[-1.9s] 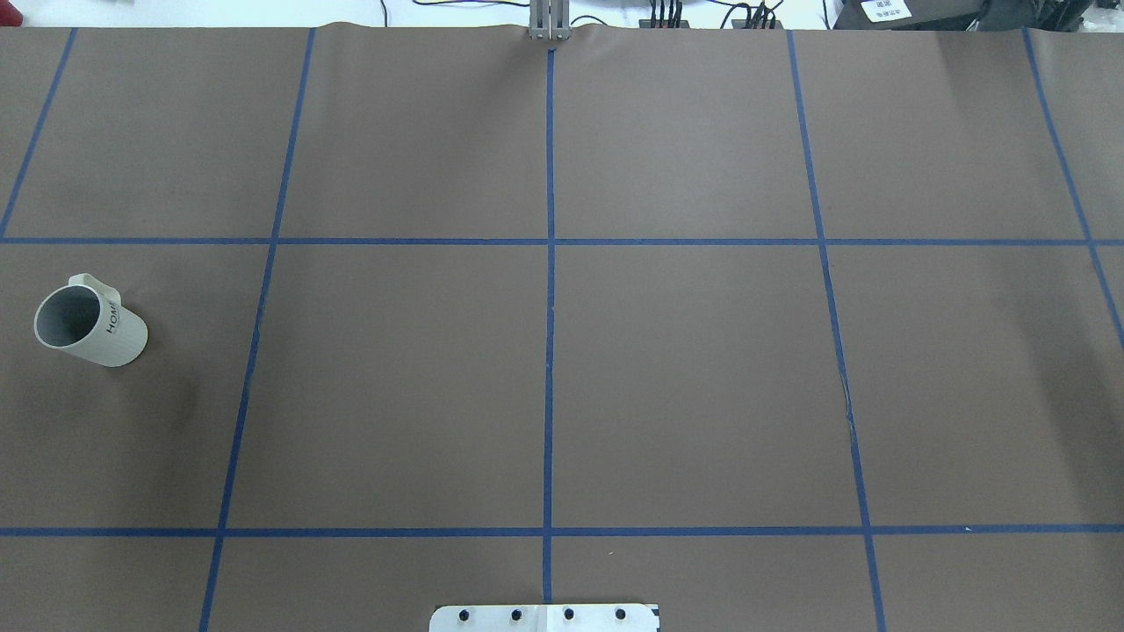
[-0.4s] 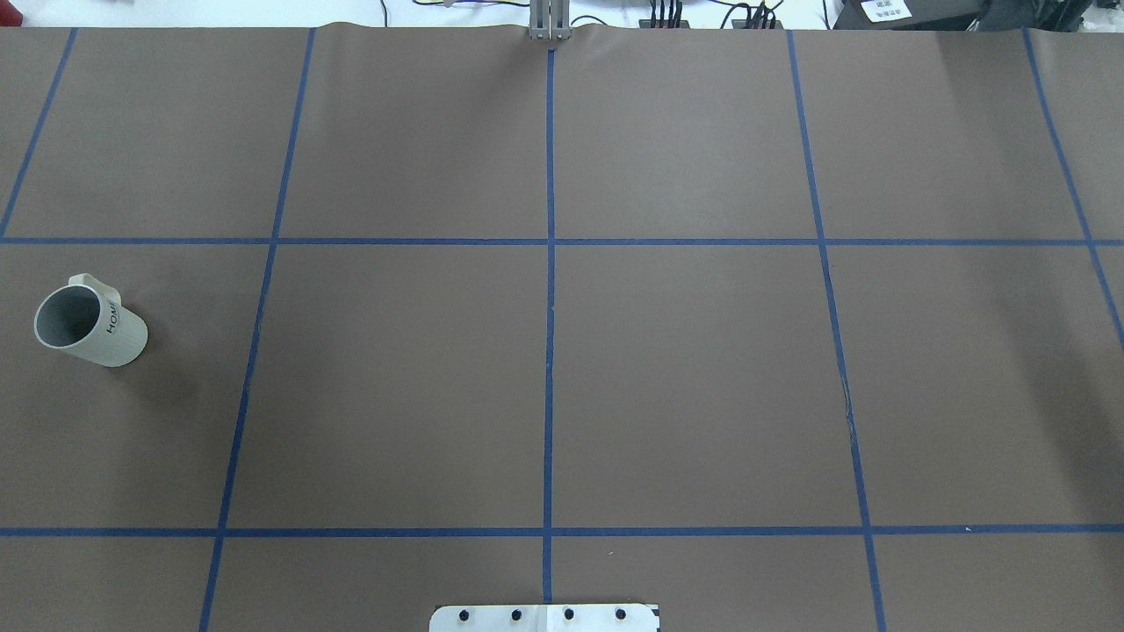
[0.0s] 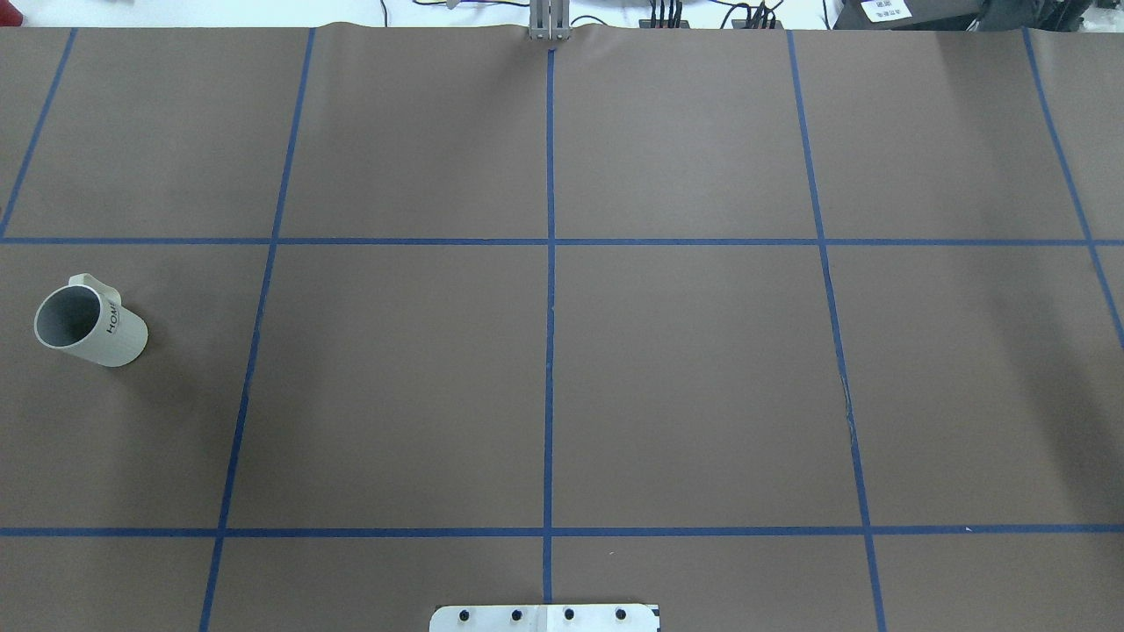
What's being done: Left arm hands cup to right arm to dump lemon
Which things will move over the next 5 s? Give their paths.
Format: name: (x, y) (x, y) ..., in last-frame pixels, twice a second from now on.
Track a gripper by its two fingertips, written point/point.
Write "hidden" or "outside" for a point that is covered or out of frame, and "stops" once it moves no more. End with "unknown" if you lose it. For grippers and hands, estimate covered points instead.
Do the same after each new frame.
white mug: (91, 323) (91, 323) (91, 323) (91, 323) (95, 312) (107, 270) (119, 228) (185, 161) (272, 128) (377, 132) (453, 146)
robot's left gripper: outside outside/(43, 266) (5, 303)/(70, 299) (17, 316)/(76, 313) (44, 323)/(69, 322) (64, 324)/(67, 324) (79, 244)/(82, 243) (138, 162)/(141, 161) (234, 139)/(237, 138) (345, 144)/(347, 142) (436, 154)/(439, 152)
robot's right gripper: outside outside outside outside outside outside outside (993, 101)/(1063, 72) (825, 112)/(888, 85) (673, 184)/(730, 147) (600, 233)/(657, 189)

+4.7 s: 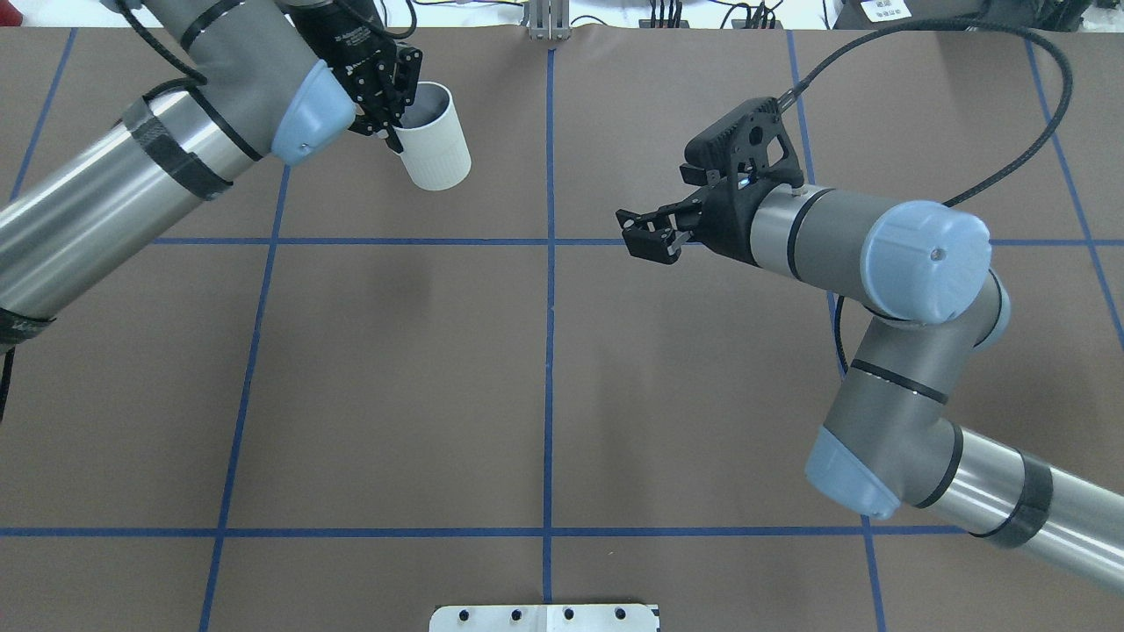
white mug: (430, 137) (475, 156) (519, 175) (560, 192) (572, 201) (586, 208) (595, 211) (597, 212) (596, 213) (595, 214) (612, 203)
robot's left gripper: (398, 149)/(400, 147) (463, 158)/(465, 156) (504, 177)/(507, 175) (527, 205)/(529, 203) (540, 217)/(542, 215) (551, 223)/(554, 222) (568, 232)/(570, 230) (570, 233)/(572, 231) (569, 233)/(572, 231) (542, 241)/(588, 210) (499, 189)/(564, 139)
robot's right gripper: (624, 215)/(681, 174) (588, 241)/(645, 198) (570, 250)/(628, 206) (566, 248)/(624, 204) (566, 248)/(625, 205) (566, 248)/(624, 205) (566, 248)/(624, 205) (567, 249)/(625, 206) (568, 247)/(624, 208) (572, 247)/(625, 213) (579, 244)/(632, 210)

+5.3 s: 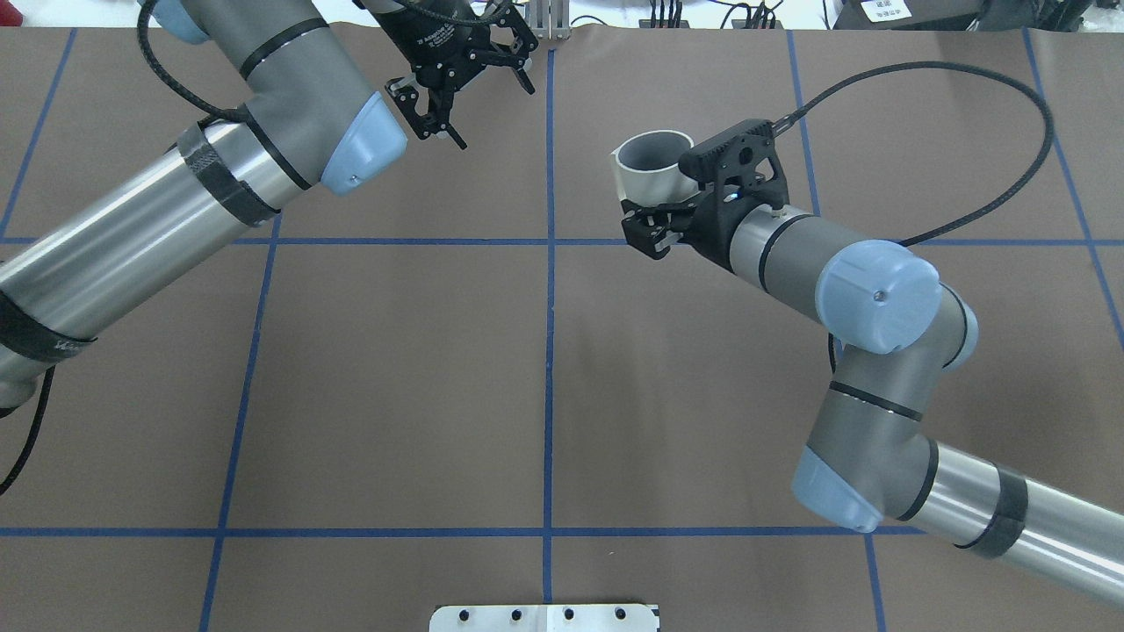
white mug: (655, 174) (859, 114) (1047, 155) hidden hidden hidden hidden hidden hidden hidden hidden
robot's left gripper: (465, 143)/(526, 94) (418, 140)/(477, 99) (406, 147)/(467, 105) (410, 147)/(472, 105) (417, 147)/(479, 106) (420, 147)/(483, 105) (420, 146)/(483, 104) (422, 142)/(485, 99) (418, 136)/(482, 92) stops
robot's right gripper: (629, 205)/(684, 176) (818, 134)/(881, 117) (997, 176)/(1064, 161) (1122, 238)/outside outside outside outside outside outside outside outside

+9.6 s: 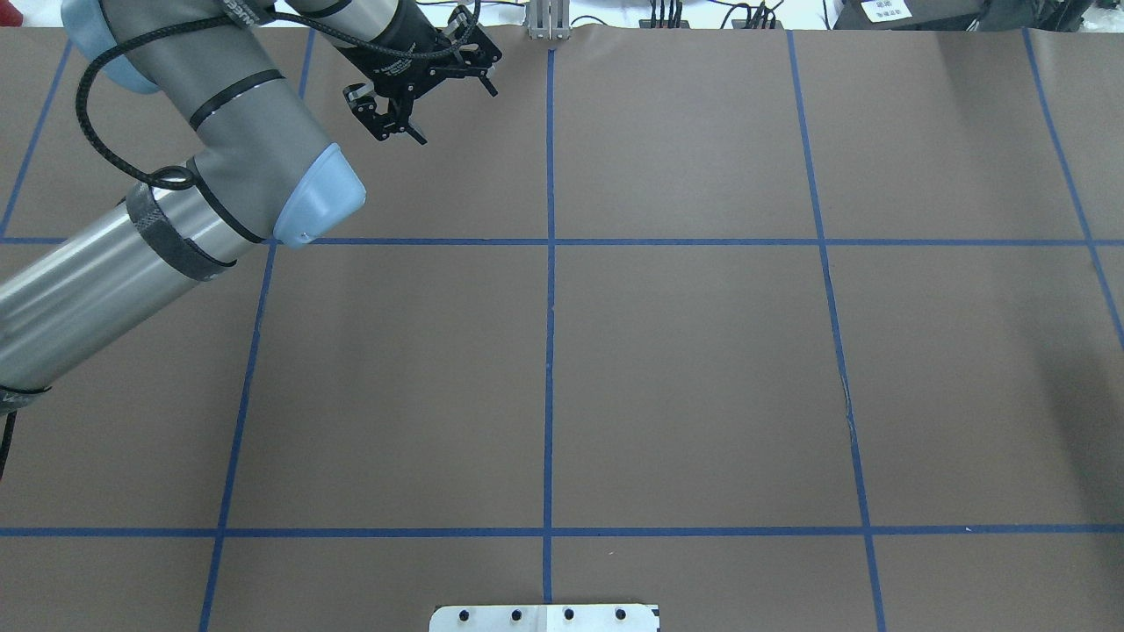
white mug: hidden hidden (945, 35) (864, 81) (782, 128) (723, 156) (701, 157) (678, 158) (667, 158) stops
robot's left gripper: (425, 136)/(489, 93) (426, 140)/(490, 97) (452, 167)/(517, 127) (489, 170)/(557, 128) (531, 168)/(597, 119) (567, 168)/(633, 117) (574, 162)/(640, 111) (571, 158)/(637, 105) (573, 169)/(639, 118) (589, 186)/(646, 145) (604, 191)/(647, 160)
robot's right gripper: outside (1097, 37)/outside (905, 64)/(980, 33) (764, 129)/(833, 97) (709, 171)/(776, 139) (690, 180)/(757, 148) (662, 182)/(727, 149) (647, 180)/(711, 148) stops

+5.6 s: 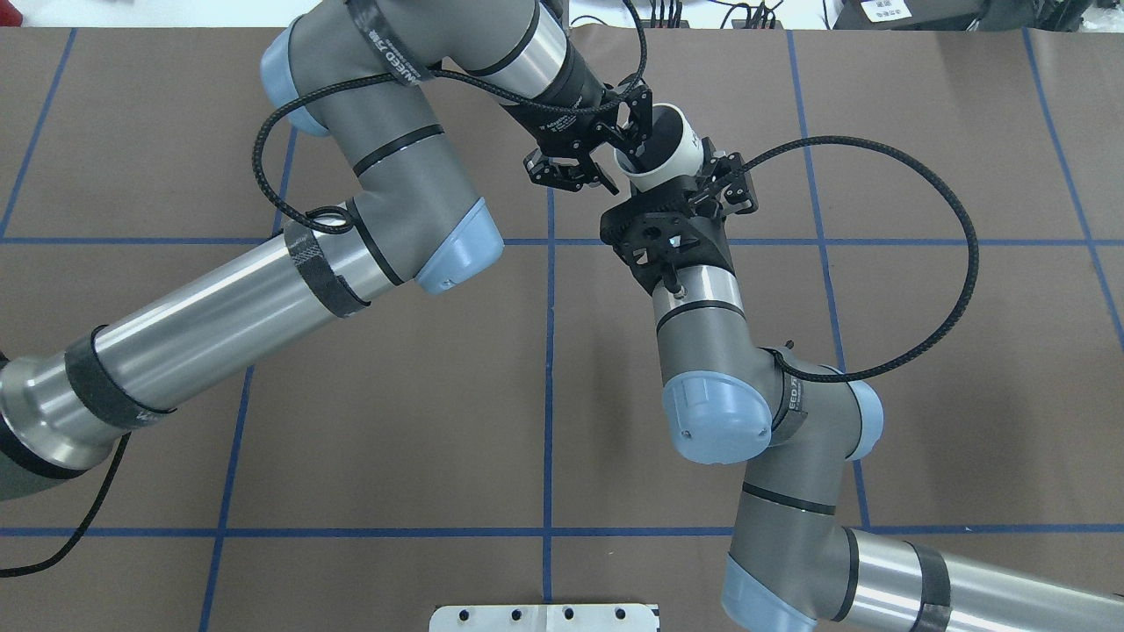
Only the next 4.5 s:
white mug: (666, 156) (666, 156) (666, 156) (664, 155) (656, 135) (594, 64) (477, 30) (354, 8) (240, 51) (144, 145)
robot's left gripper: (615, 186)/(641, 168) (619, 184)/(638, 170) (621, 183)/(639, 170) (629, 176)/(631, 175) (623, 165)/(626, 163) (560, 82)/(562, 80) (436, 18)/(439, 16) outside (198, 48)/(201, 47) (107, 145)/(109, 145)
robot's right gripper: (640, 177)/(703, 145) (639, 176)/(703, 144) (639, 177)/(703, 145) (635, 180)/(706, 145) (634, 180)/(707, 145) (634, 179)/(707, 144) (651, 134)/(726, 103) (717, 46)/(792, 28) (766, 29)/(836, 26) (835, 29)/(902, 40)

